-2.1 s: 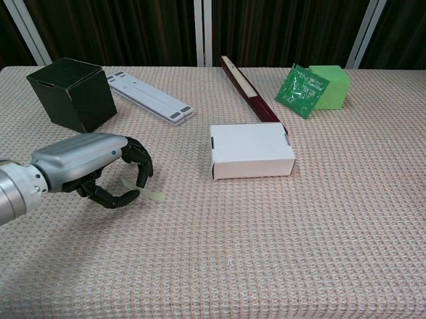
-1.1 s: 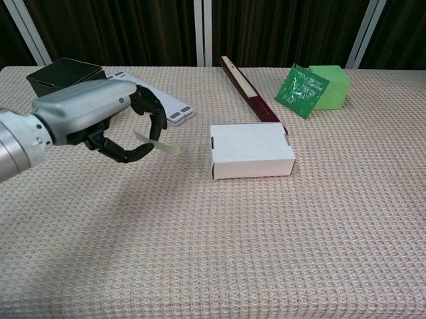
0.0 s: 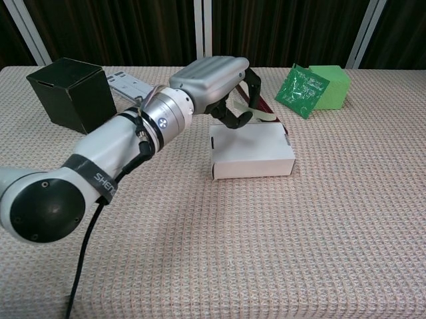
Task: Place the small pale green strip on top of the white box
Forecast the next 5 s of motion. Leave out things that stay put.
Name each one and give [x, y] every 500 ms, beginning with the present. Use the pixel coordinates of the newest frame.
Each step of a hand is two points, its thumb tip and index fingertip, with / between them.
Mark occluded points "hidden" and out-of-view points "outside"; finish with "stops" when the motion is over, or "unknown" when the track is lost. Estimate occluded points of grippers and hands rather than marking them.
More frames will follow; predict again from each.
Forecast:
pale green strip: [255, 112] [259, 128] [258, 126] [255, 132] [253, 136] [253, 136] [253, 136] [253, 136] [254, 136] [259, 137] [264, 136]
white cardboard box: [252, 151] [252, 151] [252, 151] [252, 151] [252, 151] [252, 151] [252, 151] [252, 151] [253, 151] [257, 152] [262, 151]
left robot hand: [251, 114]/[252, 108] [255, 129]/[256, 124] [255, 125]/[256, 121] [255, 130]/[253, 127] [256, 121]/[250, 121] [168, 86]/[156, 76] [47, 96]/[49, 74] outside outside outside outside
right robot hand: outside outside outside outside outside outside outside [347, 137]/[296, 126] [314, 142]/[268, 134] [313, 143]/[272, 141] [319, 138]/[280, 140]

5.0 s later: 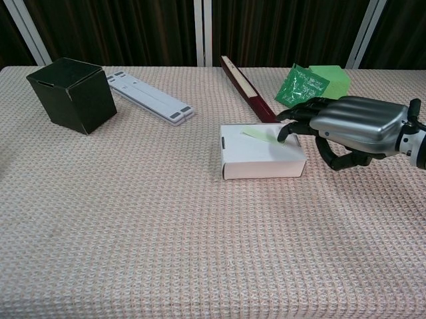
right robot hand: [319, 138]/[280, 140] [323, 140]/[282, 141] [323, 134]/[283, 136] [323, 139]/[283, 140] [324, 140]/[283, 142] [326, 134]/[284, 134] [326, 140]/[285, 142] [326, 139]/[286, 139] [327, 134]/[287, 136] [346, 125]/[303, 119] [423, 76]/[368, 42]

